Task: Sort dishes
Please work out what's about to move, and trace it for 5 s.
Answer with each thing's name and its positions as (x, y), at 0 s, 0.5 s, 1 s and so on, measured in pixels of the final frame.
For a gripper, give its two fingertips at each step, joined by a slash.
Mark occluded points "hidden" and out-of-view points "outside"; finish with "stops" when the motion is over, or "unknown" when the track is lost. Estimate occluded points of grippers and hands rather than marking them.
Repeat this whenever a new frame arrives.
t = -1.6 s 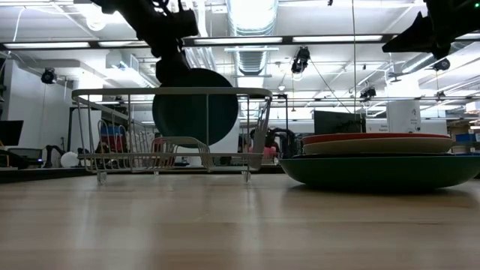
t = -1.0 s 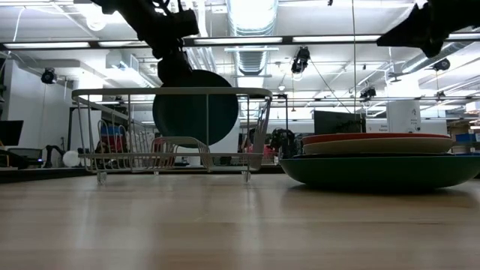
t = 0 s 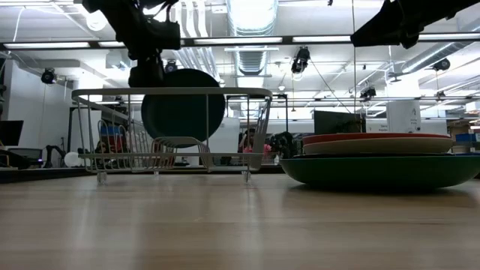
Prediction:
dark teal plate: (183, 108) (174, 123) (165, 138) (165, 138) (165, 138) (165, 138) (172, 122) (208, 69) (211, 48) (193, 83) (184, 99)
robot's left gripper: (165, 75)/(165, 83) (157, 77)/(158, 84) (174, 86)/(174, 88) (183, 87)/(185, 86) (184, 114)/(187, 117) (185, 124)/(187, 126) (185, 125)/(185, 125) (202, 61)/(202, 61) (186, 15)/(186, 15) (170, 58)/(170, 58) (162, 69)/(162, 69)

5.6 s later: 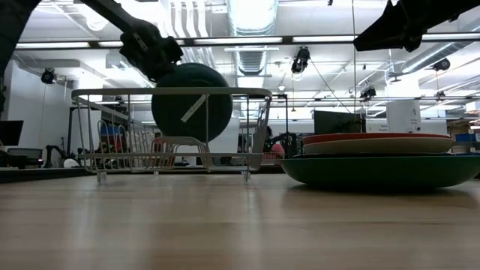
dark teal plate: (192, 104) (193, 89) (195, 98) (194, 100) (194, 99) (196, 107) (195, 118) (194, 131) (196, 140) stops
robot's left gripper: (172, 70)/(172, 70) (170, 55)/(170, 55) (168, 67)/(168, 67) (171, 64)/(171, 64) (172, 65)/(172, 65) (169, 76)/(169, 75) (164, 99)/(163, 94) (159, 112)/(159, 104) (164, 97)/(166, 91) (205, 8)/outside (219, 5)/outside
robot's right gripper: (354, 44)/(356, 49) (354, 45)/(356, 49) (354, 45)/(356, 49) (354, 45)/(356, 49) (354, 45)/(356, 49) (354, 45)/(356, 48) (354, 45)/(356, 49) (354, 45)/(357, 49) (354, 45)/(357, 49) (354, 45)/(357, 50) (368, 65)/(364, 72)

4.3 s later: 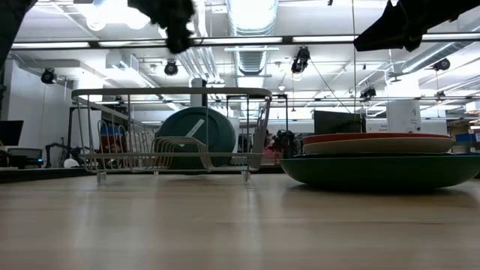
red plate: (377, 141) (377, 141) (377, 141) (377, 141) (375, 141) (367, 140) (366, 141) (365, 142) (365, 142) (365, 126) (357, 54)
beige plate: (378, 147) (378, 147) (378, 147) (378, 147) (376, 147) (368, 146) stops
robot's left gripper: (192, 32)/(190, 22) outside (206, 11)/outside (187, 21)/(181, 15) (179, 25)/(174, 19) (180, 22)/(174, 14) (185, 15)/(181, 7) (193, 8)/(195, 6) (195, 2)/outside (195, 3)/(196, 1) (183, 8)/(187, 10)
robot's right gripper: (354, 45)/(357, 49) (361, 55)/(361, 61) (382, 101)/(374, 104) (379, 135)/(371, 138) (376, 147)/(372, 148) (377, 144)/(374, 146) (376, 143)/(371, 146) (368, 144)/(364, 145) (367, 140)/(364, 142) (372, 118)/(372, 118) outside

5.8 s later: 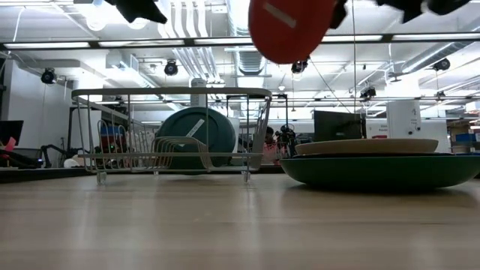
red plate: (292, 11) (242, 26) (214, 51) (207, 68) (203, 84) (204, 96) stops
robot's left gripper: (162, 16)/(167, 20) (159, 17)/(163, 18) outside outside outside outside outside outside stops
robot's right gripper: outside outside (246, 8)/(246, 8) (226, 48)/(226, 48) (221, 44)/(221, 44) (218, 55)/(218, 55) (217, 56)/(217, 56) (216, 49)/(216, 49) (215, 47)/(215, 47) (216, 55)/(216, 55) (213, 50)/(213, 50)

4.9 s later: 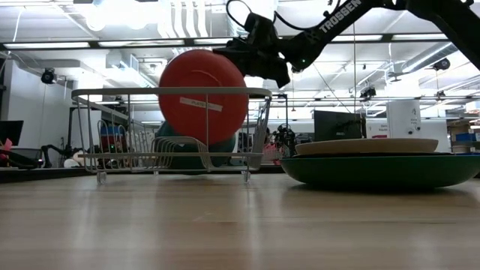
red plate: (203, 97) (202, 96) (200, 101) (197, 112) (194, 123) (191, 134) stops
robot's left gripper: outside outside outside outside outside outside (150, 7)/(149, 5) (174, 15)/(174, 14) (186, 6)/(186, 5) (188, 1)/outside outside
robot's right gripper: (213, 50)/(213, 50) (212, 48)/(212, 48) (214, 53)/(214, 53) (212, 72)/(212, 72) (209, 74)/(209, 81) (212, 67)/(211, 83) (243, 60)/(241, 75) (301, 65)/(300, 74) (348, 83)/(344, 92) (383, 90)/(375, 97) (408, 124)/(396, 126)

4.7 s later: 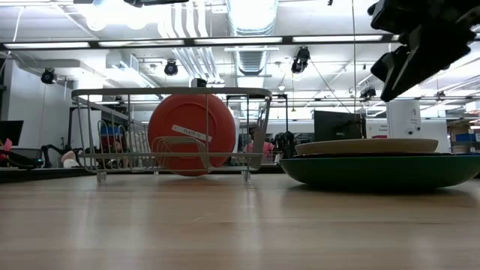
beige plate: (367, 148) (372, 144) (377, 141) (370, 98) (335, 28) (284, 16) (247, 33) (222, 54) (203, 75) (202, 89) (202, 95)
robot's left gripper: outside (199, 0)/outside outside outside outside (178, 11)/(182, 14) (142, 6)/(147, 12) (139, 3)/(143, 11) outside/(145, 6) stops
robot's right gripper: (395, 93)/(386, 100) (412, 146)/(400, 145) (409, 149)/(406, 149) (402, 81)/(402, 81) outside outside (267, 4)/(267, 4) (235, 18)/(235, 18) (228, 36)/(228, 36) (226, 49)/(226, 49) (228, 55)/(228, 55)

